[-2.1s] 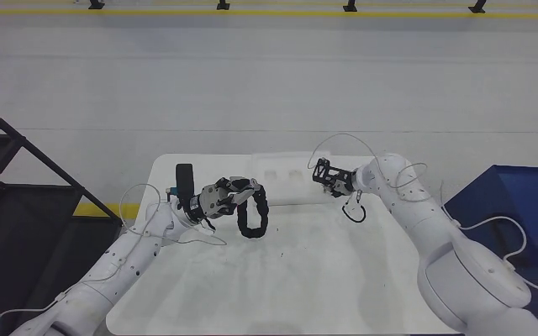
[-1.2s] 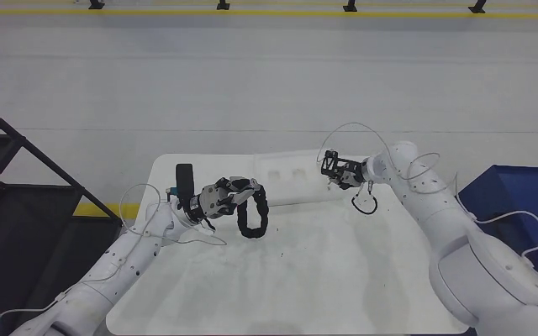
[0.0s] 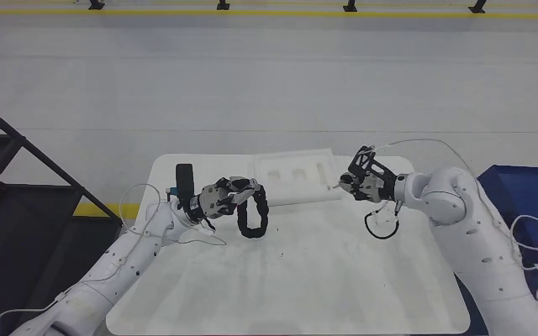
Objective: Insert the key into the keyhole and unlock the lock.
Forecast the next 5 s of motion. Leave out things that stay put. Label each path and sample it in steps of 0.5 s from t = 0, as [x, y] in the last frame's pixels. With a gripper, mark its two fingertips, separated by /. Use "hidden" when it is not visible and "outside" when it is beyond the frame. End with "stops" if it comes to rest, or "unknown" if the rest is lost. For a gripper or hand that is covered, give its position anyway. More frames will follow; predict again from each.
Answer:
black chain lock: [251, 207] [251, 207] [255, 211] [272, 224] [293, 228] [303, 230] [306, 229] [310, 228] stops
small metal key: [340, 185] [349, 186] [351, 186] [350, 199] [347, 209] [345, 214] [342, 215] [339, 217] [338, 215] stops
robot's left gripper: [255, 185]/[255, 186] [255, 185]/[255, 186] [255, 185]/[255, 186] [280, 207]/[280, 209] [304, 221]/[304, 223] [309, 219]/[309, 221] [315, 219]/[316, 221] [324, 218]/[324, 220] stops
robot's right gripper: [338, 184]/[338, 184] [351, 184]/[351, 184] [351, 185]/[351, 185] [354, 198]/[354, 197] [354, 208]/[354, 208] [348, 209]/[349, 209] [337, 223]/[338, 223] [336, 217]/[336, 216] [336, 211]/[337, 211] stops

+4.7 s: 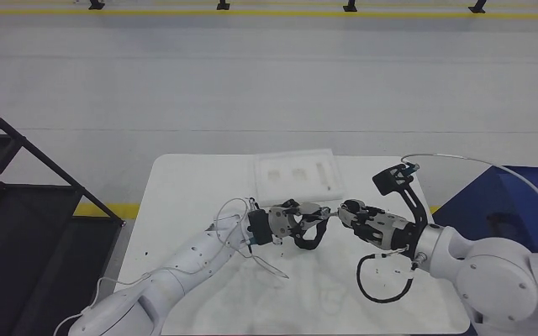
small metal key: [338, 213] [338, 212] [337, 211] [336, 211] [335, 209] [334, 209] [332, 209] [331, 210] [332, 211] [335, 208] [338, 201]
robot's right gripper: [337, 211]/[337, 211] [336, 208]/[337, 208] [335, 208]/[336, 208] [333, 209]/[333, 209] [332, 205]/[332, 205] [331, 206]/[331, 206] [329, 206]/[330, 205] [327, 207]/[328, 207] [325, 210]/[326, 210] [314, 209]/[345, 196] [324, 244]/[350, 191]

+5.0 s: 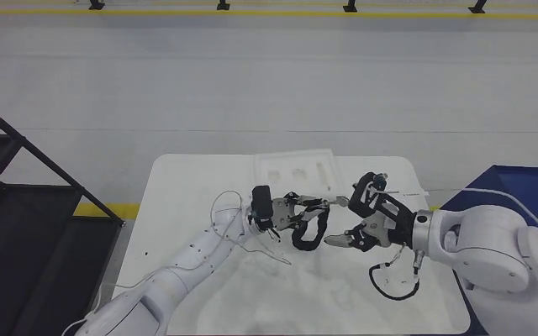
black chain lock: [309, 224] [305, 218] [306, 221] [307, 223] [307, 225] [306, 228] [307, 231] [308, 233] [309, 236] [310, 239] [311, 243]
small metal key: [338, 201] [337, 196] [337, 200] [337, 205] [335, 209] [333, 213] [333, 217] [333, 221] [334, 225] [333, 223] [331, 220]
robot's left gripper: [325, 204]/[325, 206] [322, 199]/[322, 201] [327, 202]/[327, 204] [331, 209]/[331, 211] [326, 210]/[326, 212] [322, 216]/[322, 217] [322, 218]/[322, 220] [325, 223]/[325, 224] [330, 226]/[330, 228] stops
robot's right gripper: [324, 244]/[350, 191] [327, 244]/[354, 191] [316, 253]/[341, 194] [316, 254]/[340, 196] [334, 249]/[348, 187] [336, 222]/[340, 201] [334, 222]/[335, 211] [331, 223]/[332, 219] [329, 224]/[331, 220] [328, 224]/[330, 221] [321, 236]/[340, 207]

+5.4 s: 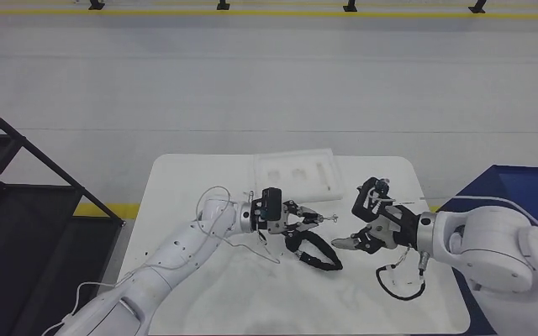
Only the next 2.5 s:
small metal key: [330, 218] [316, 232] [319, 246] [324, 256] stops
robot's left gripper: [320, 219]/[320, 221] [302, 228]/[302, 229] [299, 209]/[296, 247] [281, 152]/[280, 205] [260, 115]/[260, 168] [256, 103]/[258, 157]
robot's right gripper: [332, 247]/[356, 194] [329, 258]/[346, 202] [326, 251]/[339, 197] [324, 215]/[329, 165] [320, 171]/[323, 124] [317, 163]/[322, 118]

